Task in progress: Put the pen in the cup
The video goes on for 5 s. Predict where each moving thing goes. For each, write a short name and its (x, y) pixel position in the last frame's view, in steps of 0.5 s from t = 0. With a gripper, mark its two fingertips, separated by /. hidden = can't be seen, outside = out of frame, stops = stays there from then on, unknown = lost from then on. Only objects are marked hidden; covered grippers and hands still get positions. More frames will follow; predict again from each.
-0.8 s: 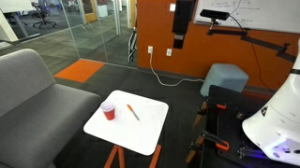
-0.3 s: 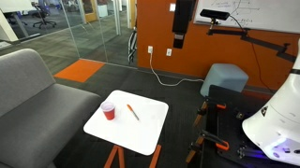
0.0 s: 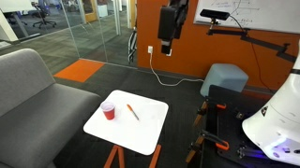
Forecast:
orange and grey pen: (133, 112) (133, 112) (133, 112) (133, 112) (133, 112) (133, 112) (133, 112) (130, 107) (123, 99) (116, 94) (111, 93)
gripper: (173, 39)/(163, 53) (147, 71)/(132, 80) (138, 88)/(123, 96) (142, 100)/(128, 107) (142, 104)/(129, 110) (139, 106)/(129, 111) (137, 110)/(130, 113) (134, 110)/(132, 110) (125, 95)/(123, 95) (118, 88)/(117, 89) (106, 95)/(106, 96)

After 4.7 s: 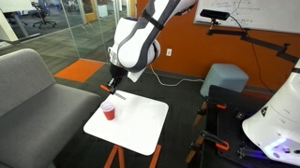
orange and grey pen: (113, 92) (109, 94) (106, 95) (101, 96) (91, 90) (89, 94) (93, 95) (99, 97) (102, 101) (99, 117) (95, 131)
red plastic cup: (108, 111) (108, 111) (108, 111) (108, 111) (108, 111) (108, 111) (108, 111) (108, 111) (108, 110) (104, 116) (99, 124)
gripper: (113, 91)/(112, 93) (104, 96)/(104, 97) (103, 95)/(103, 97) (102, 96)/(101, 97) (92, 89)/(92, 90) (88, 95)/(89, 96) (92, 96)/(93, 97) (100, 98)/(100, 99) (101, 99)/(101, 100) (101, 95)/(103, 100) (101, 83)/(104, 92)

